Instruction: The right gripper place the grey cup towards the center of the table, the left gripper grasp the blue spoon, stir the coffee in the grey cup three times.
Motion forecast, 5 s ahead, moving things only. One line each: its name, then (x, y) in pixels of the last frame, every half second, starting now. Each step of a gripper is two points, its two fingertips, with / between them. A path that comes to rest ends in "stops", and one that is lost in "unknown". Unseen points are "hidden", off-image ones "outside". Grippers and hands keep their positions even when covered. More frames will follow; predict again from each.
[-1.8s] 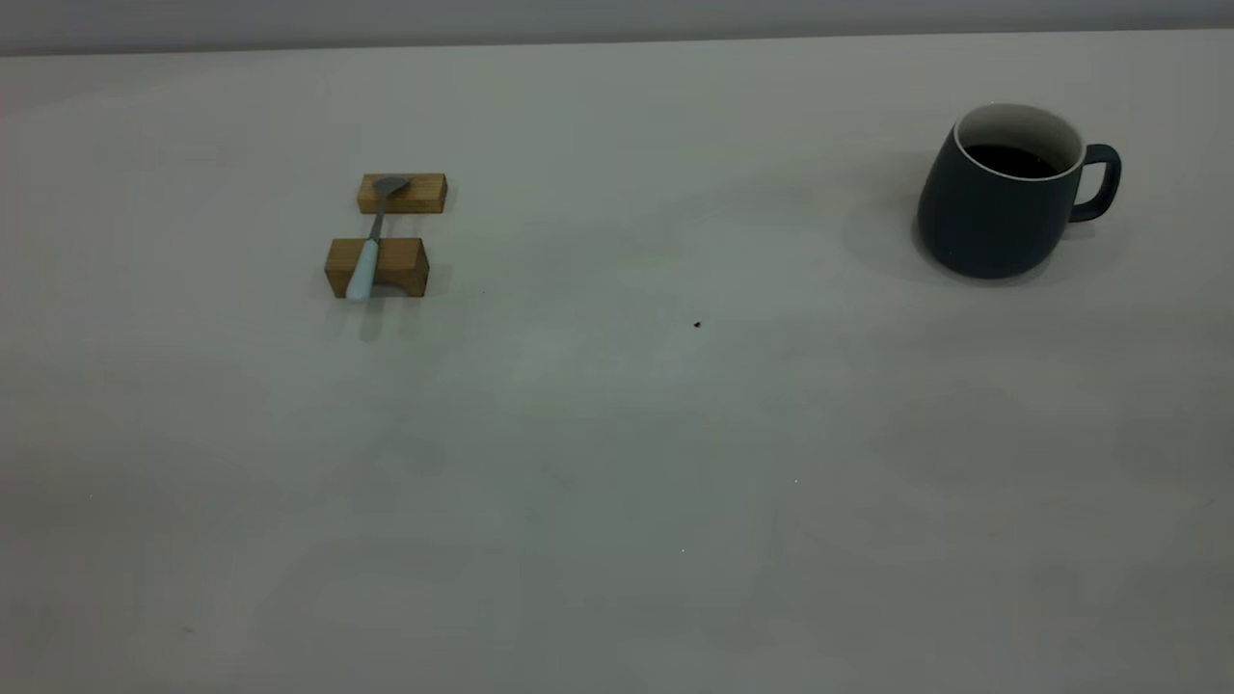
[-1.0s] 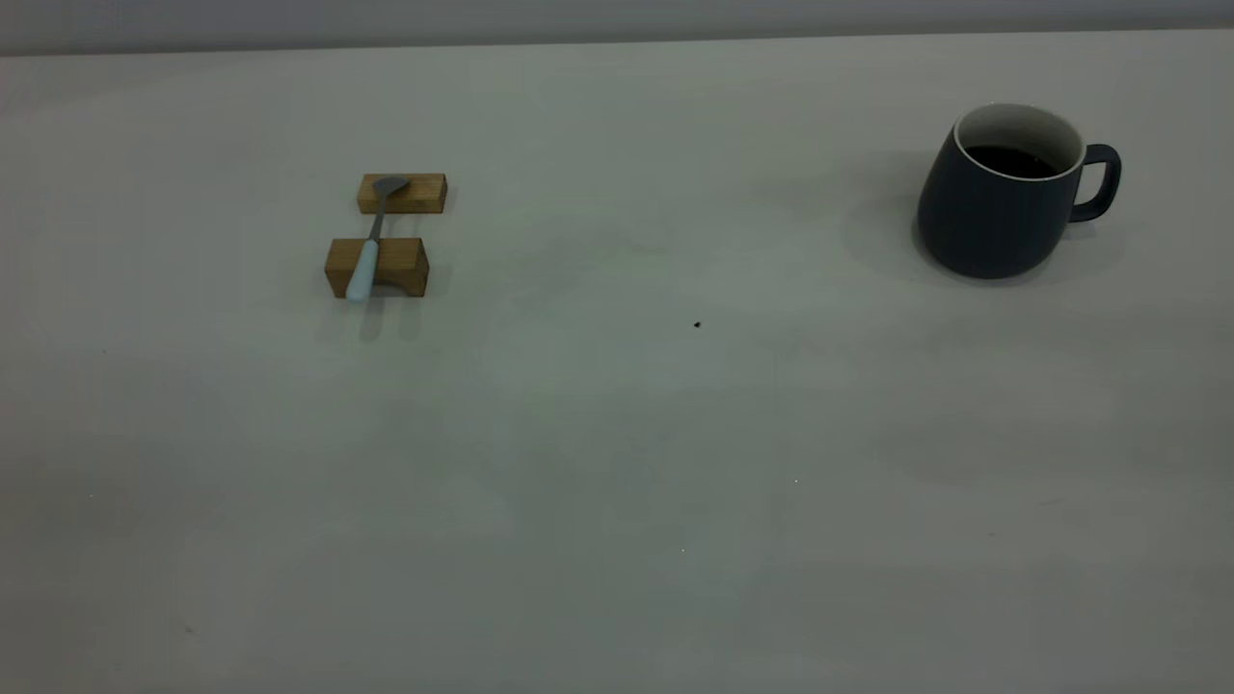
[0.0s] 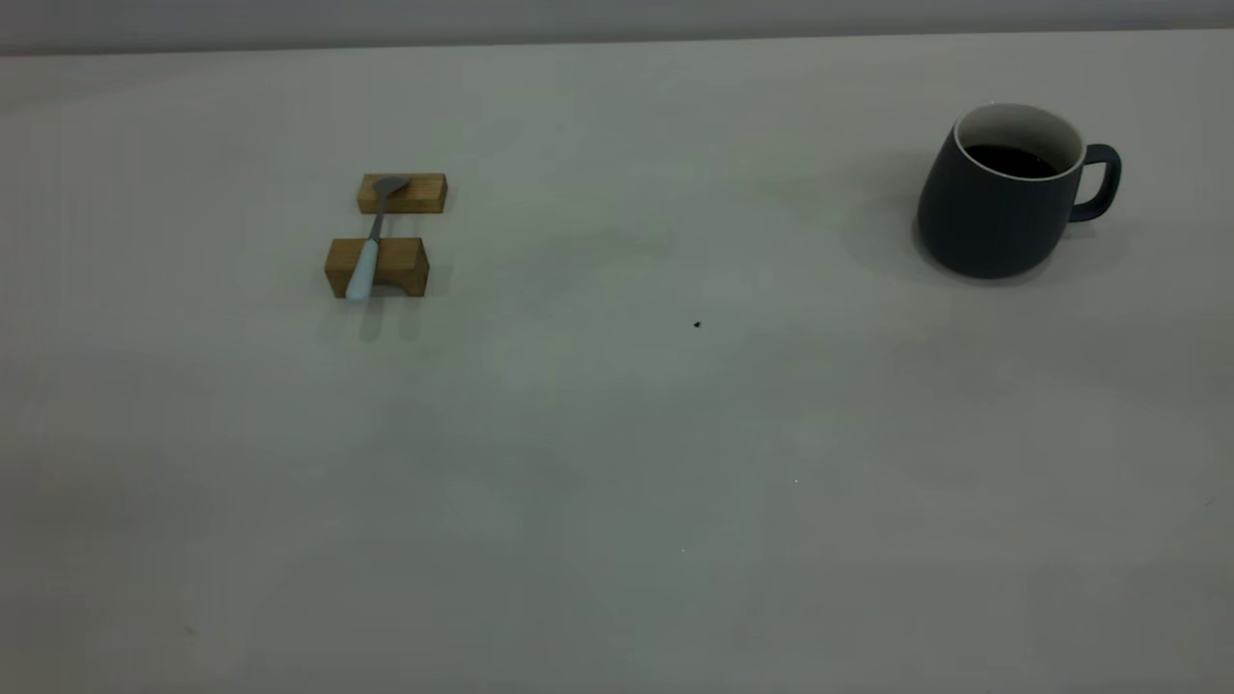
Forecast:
dark grey cup of coffee: (1008, 191) (1008, 191) (1008, 191) (1008, 191) (1008, 191) (1008, 191) (1008, 191) (982, 193) (906, 208) (782, 228) (687, 242)
robot's right gripper: outside outside outside (1161, 173)/(1174, 95) (1166, 194)/(1154, 117) (1131, 194)/(1109, 119) (1108, 208)/(1087, 137) (1068, 192)/(1061, 170) (992, 217)/(990, 197) (837, 246)/(839, 225) (758, 252)/(762, 230)

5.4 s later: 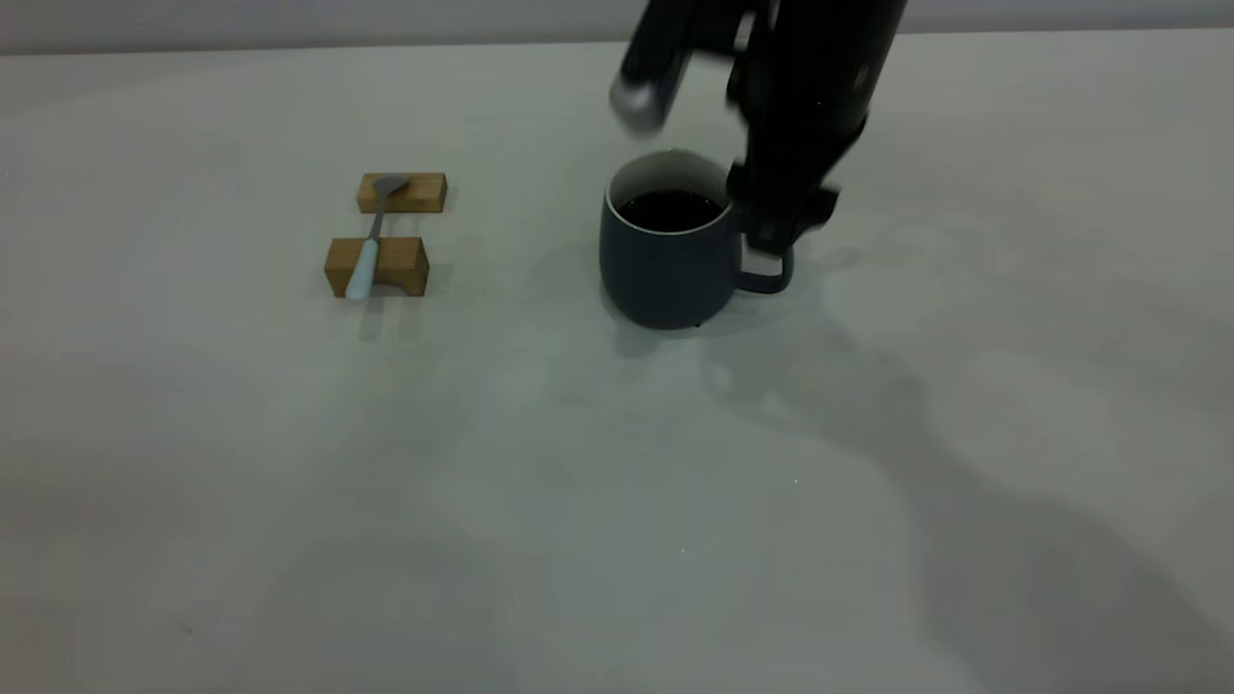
robot's left gripper: outside outside outside outside outside outside outside outside outside outside (265, 197)/(351, 195)
robot's right gripper: (759, 252)/(778, 181) outside outside outside outside outside outside stops

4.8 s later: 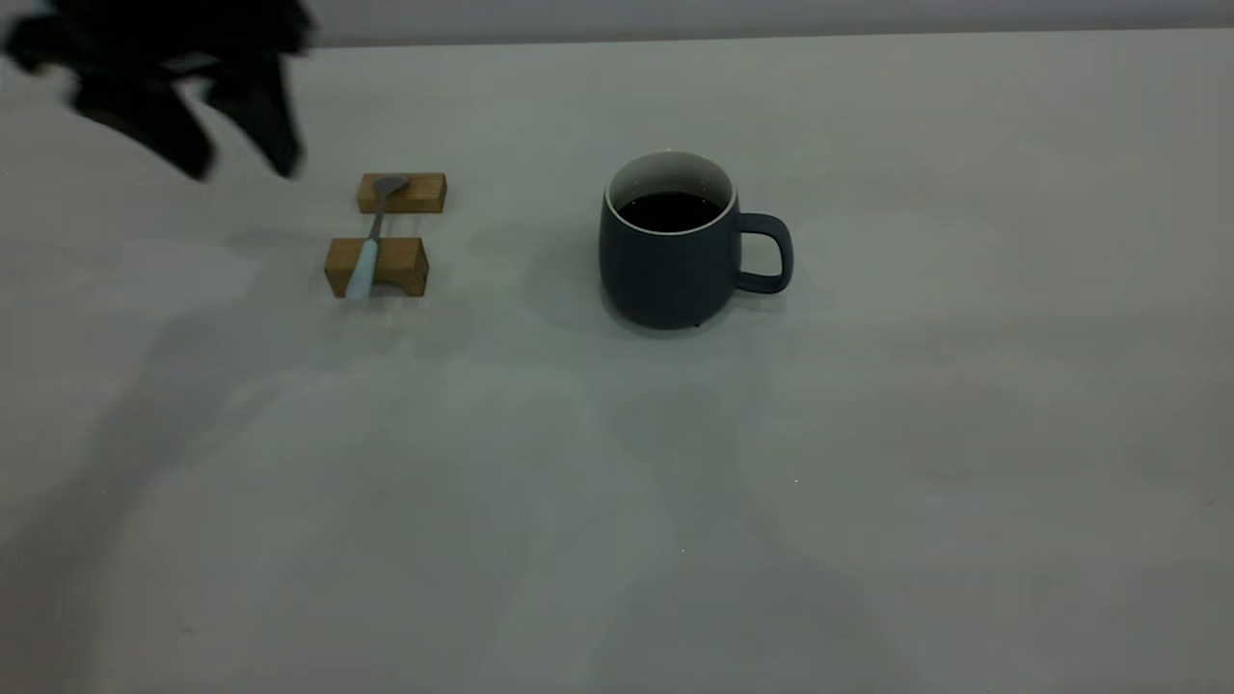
blue-handled spoon: (374, 241) (374, 241) (376, 242) (390, 173) (475, 41) (605, 50) (689, 115) (698, 129) (699, 167) (699, 151) (691, 160)
robot's left gripper: (199, 163)/(289, 161) (293, 272)/(375, 270) (317, 303)/(390, 300) (373, 273)/(397, 268) (490, 31)/(509, 7) outside (724, 65)/(723, 48) (738, 66)/(736, 46) (729, 121)/(726, 103) (747, 90)/(746, 70) (716, 101)/(714, 81)

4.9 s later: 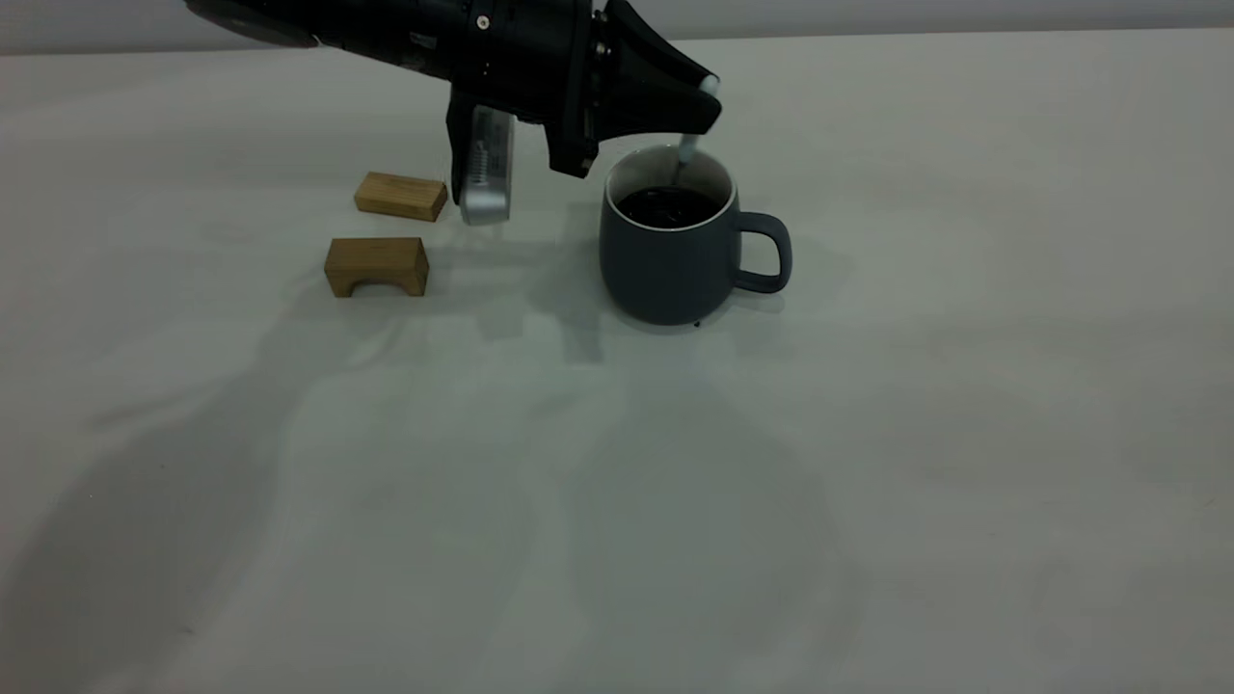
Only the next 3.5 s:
blue-handled spoon: (681, 170) (721, 132) (715, 157) (708, 183) (702, 208) stops
robot's left gripper: (715, 121)/(714, 101) (745, 79)/(746, 59) (669, 100)/(671, 81) (641, 154)/(666, 80) outside outside outside outside

